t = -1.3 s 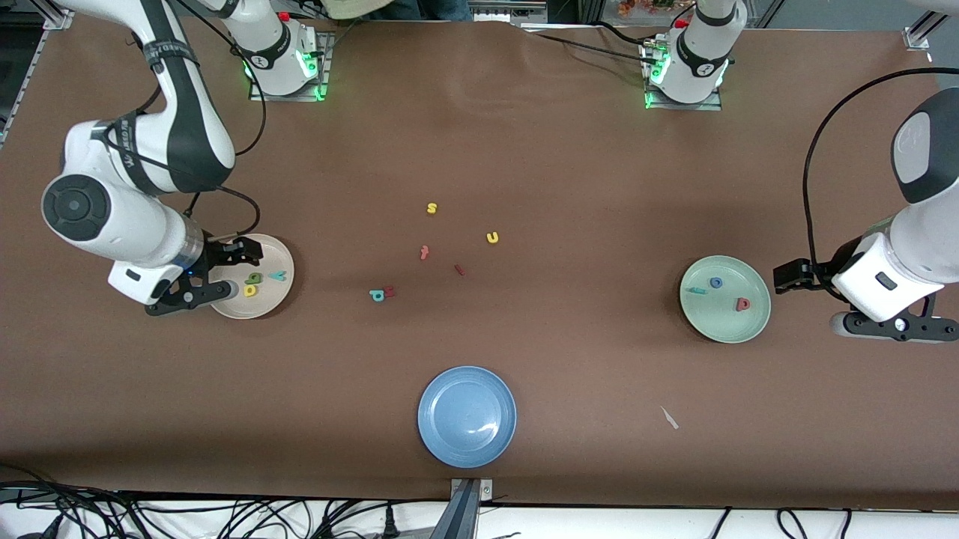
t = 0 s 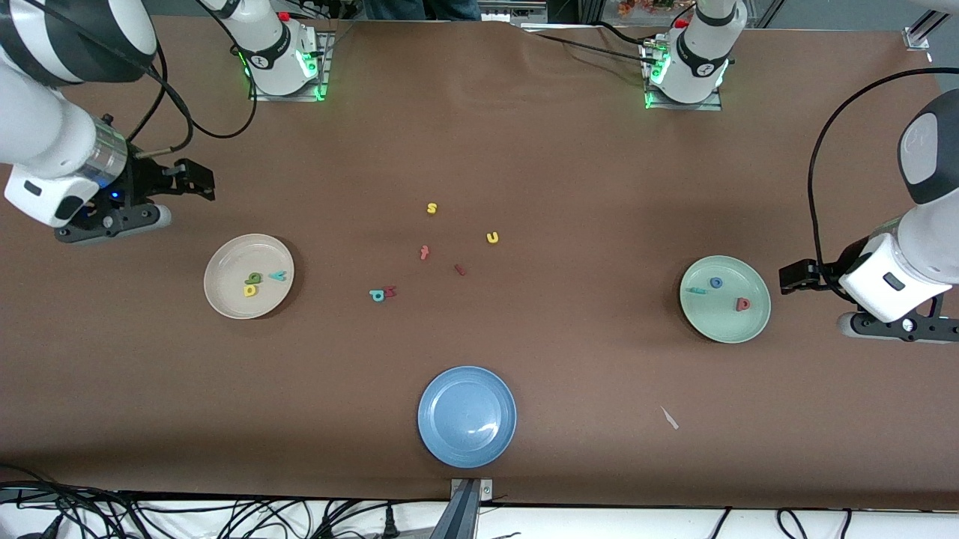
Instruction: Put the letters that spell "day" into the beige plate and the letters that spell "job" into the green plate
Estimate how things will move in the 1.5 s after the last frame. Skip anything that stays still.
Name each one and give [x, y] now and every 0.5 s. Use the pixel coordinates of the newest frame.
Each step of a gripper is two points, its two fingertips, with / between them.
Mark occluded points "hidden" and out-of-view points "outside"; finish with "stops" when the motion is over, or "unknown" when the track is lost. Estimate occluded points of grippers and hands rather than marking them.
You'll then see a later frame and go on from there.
robot's right gripper: [156, 209]/[210, 197] [107, 182]/[163, 172] [113, 181]/[169, 172] [119, 182]/[175, 172]

